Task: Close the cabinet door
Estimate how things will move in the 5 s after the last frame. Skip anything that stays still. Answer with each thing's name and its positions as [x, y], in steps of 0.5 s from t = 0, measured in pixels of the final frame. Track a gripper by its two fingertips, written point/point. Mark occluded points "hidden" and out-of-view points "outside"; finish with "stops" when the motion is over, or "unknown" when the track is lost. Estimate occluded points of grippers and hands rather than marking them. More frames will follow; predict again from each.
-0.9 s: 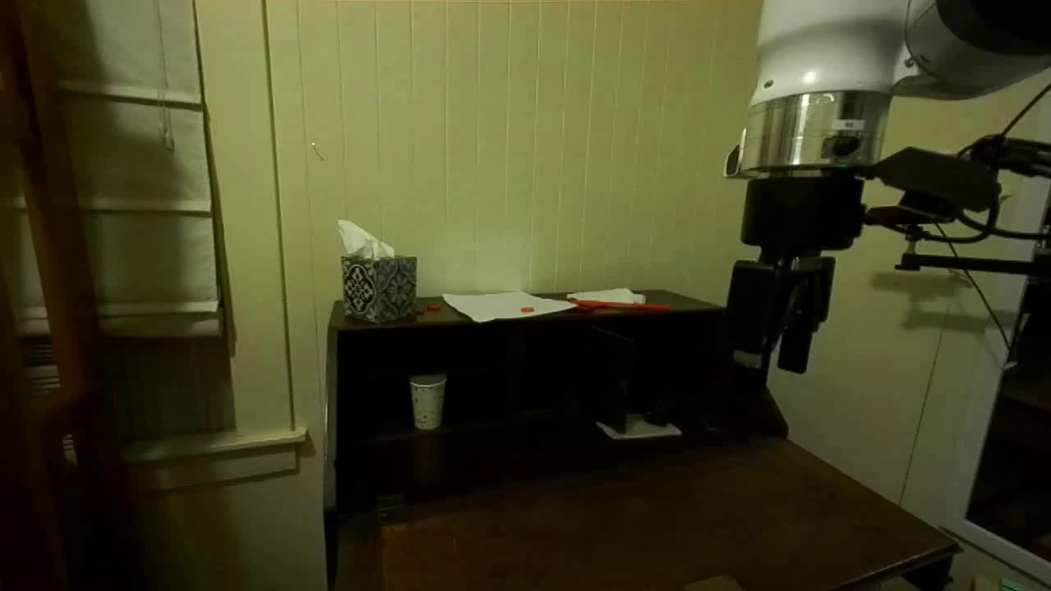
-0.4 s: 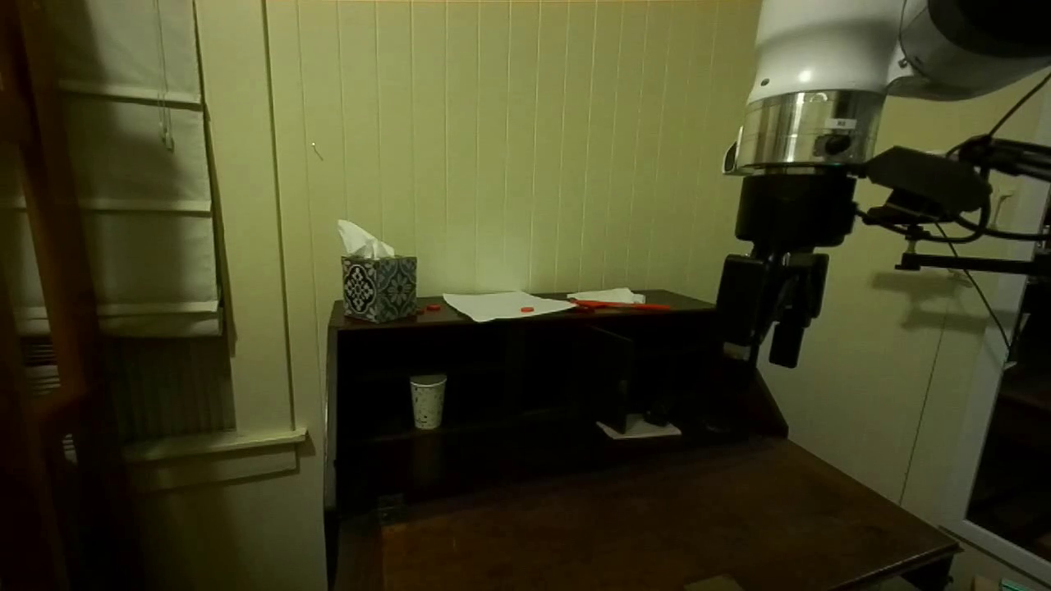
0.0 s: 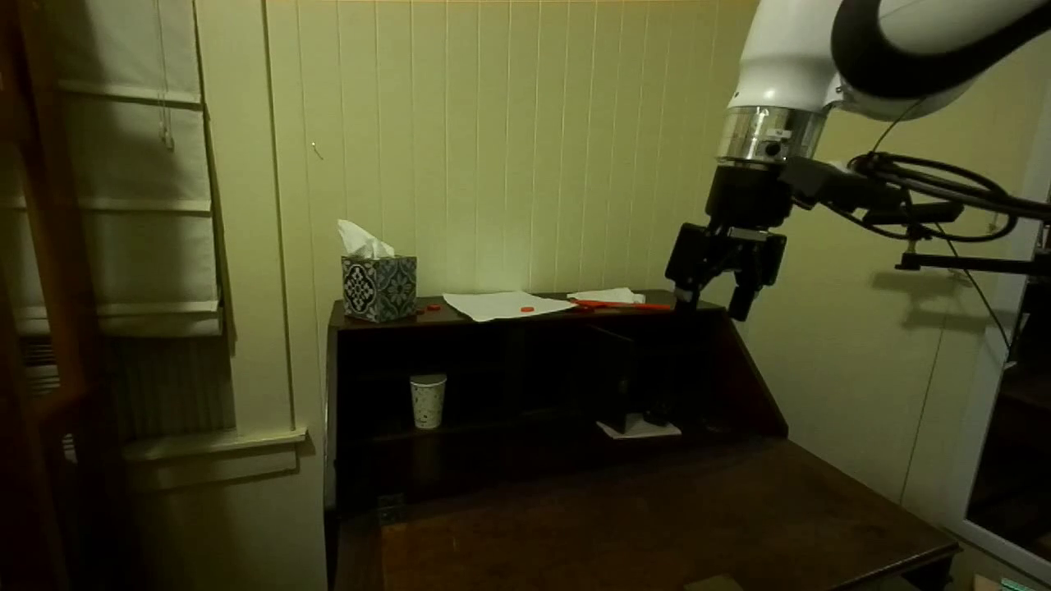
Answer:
small dark wooden cabinet door: [609, 376] [609, 376] [609, 376] [609, 376] [609, 376] [609, 376] [607, 377] [603, 378] [587, 377] [572, 376] [560, 370]
gripper: [734, 317]/[684, 320] [704, 285]/[661, 283] [693, 285]/[652, 286] [689, 282]/[650, 281] [656, 295]/[636, 296] [631, 313]/[630, 313] [626, 330]/[626, 330] [618, 340]/[617, 340] [598, 343]/[598, 343] [574, 348]/[573, 348] [548, 349]/[547, 349]

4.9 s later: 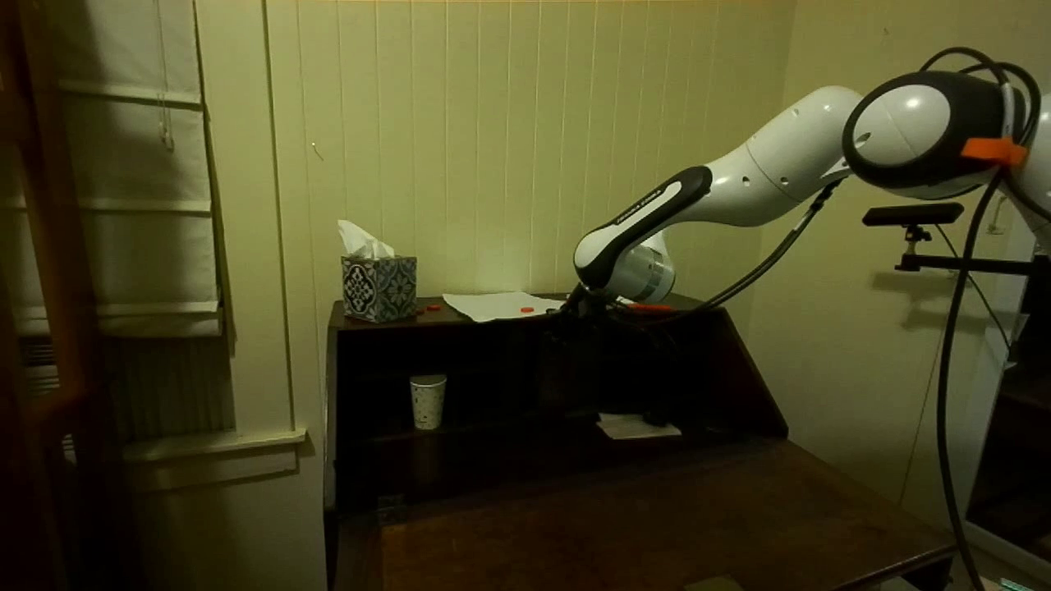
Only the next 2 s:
gripper: [554, 349]/[553, 349] [540, 347]/[539, 347] [540, 348]/[540, 348] [539, 351]/[538, 351] [571, 368]/[570, 368]

